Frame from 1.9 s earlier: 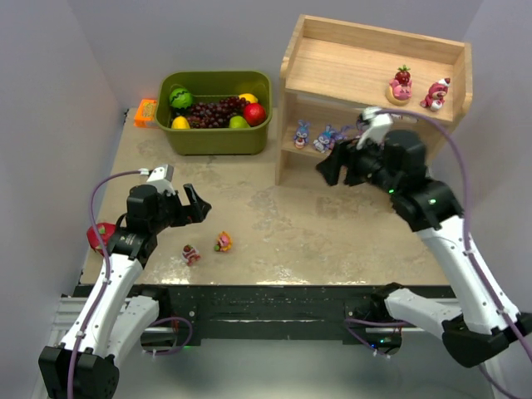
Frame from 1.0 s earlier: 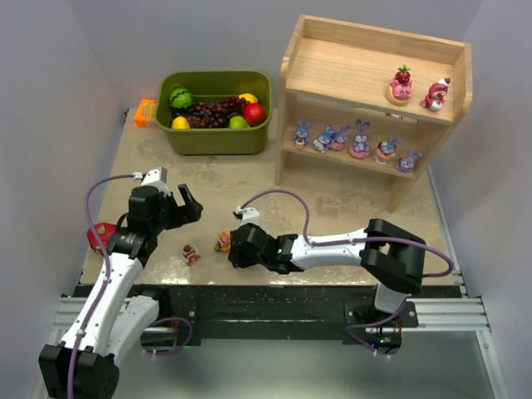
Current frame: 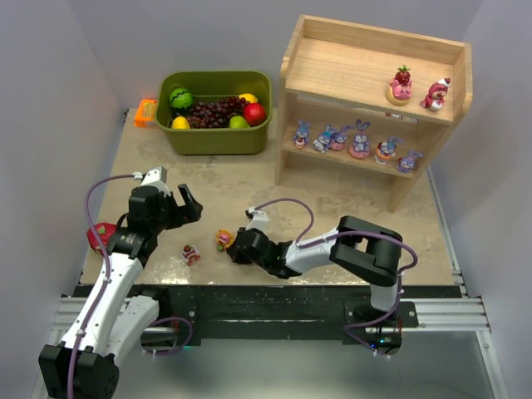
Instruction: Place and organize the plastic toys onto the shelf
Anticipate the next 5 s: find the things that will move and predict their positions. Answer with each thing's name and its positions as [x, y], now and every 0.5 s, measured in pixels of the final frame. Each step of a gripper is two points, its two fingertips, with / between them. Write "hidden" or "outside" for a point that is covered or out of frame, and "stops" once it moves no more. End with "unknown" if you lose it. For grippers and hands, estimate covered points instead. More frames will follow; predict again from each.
robot's right gripper: [229, 250]/[229, 250] [237, 236]/[238, 236] [224, 245]/[248, 238] [216, 254]/[242, 242] [216, 242]/[236, 235] [220, 240]/[236, 235] [260, 163]/[280, 162] [328, 100]/[352, 103] [349, 84]/[372, 88] [351, 82]/[374, 85] [349, 80]/[372, 81]

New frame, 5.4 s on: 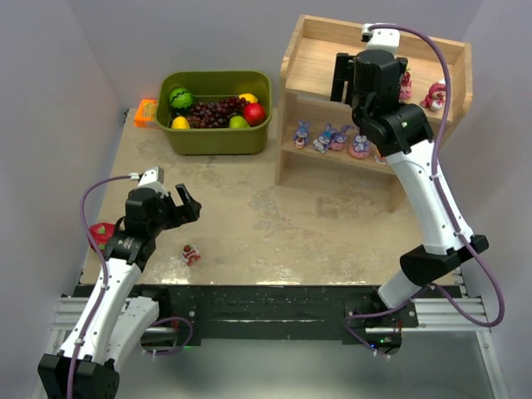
robot's left gripper: [173, 210]/[199, 204] [172, 210]/[199, 204] [167, 210]/[194, 202] [134, 195]/[165, 184] [132, 197]/[164, 186] [135, 198]/[167, 188] [149, 204]/[179, 195] [168, 209]/[195, 202] [172, 209]/[198, 203] stops
robot's right gripper: [344, 82]/[381, 84] [338, 87]/[375, 85] [229, 229]/[244, 207] [199, 274]/[215, 254] [182, 261]/[197, 247] [187, 252]/[202, 242] [230, 173]/[249, 168] [281, 102]/[306, 101] [304, 74]/[330, 71] [302, 74]/[326, 68] [302, 74]/[325, 67]

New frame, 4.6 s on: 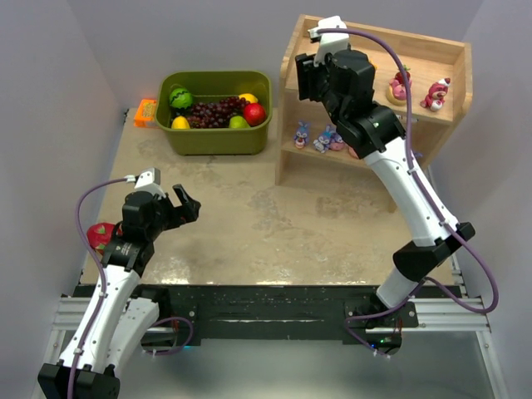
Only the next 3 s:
robot's right gripper: [302, 73]/[326, 67] [302, 73]/[325, 66] [303, 68]/[326, 64] [302, 77]/[326, 72] [303, 82]/[334, 76] [311, 87]/[341, 79] [341, 180]/[369, 176]

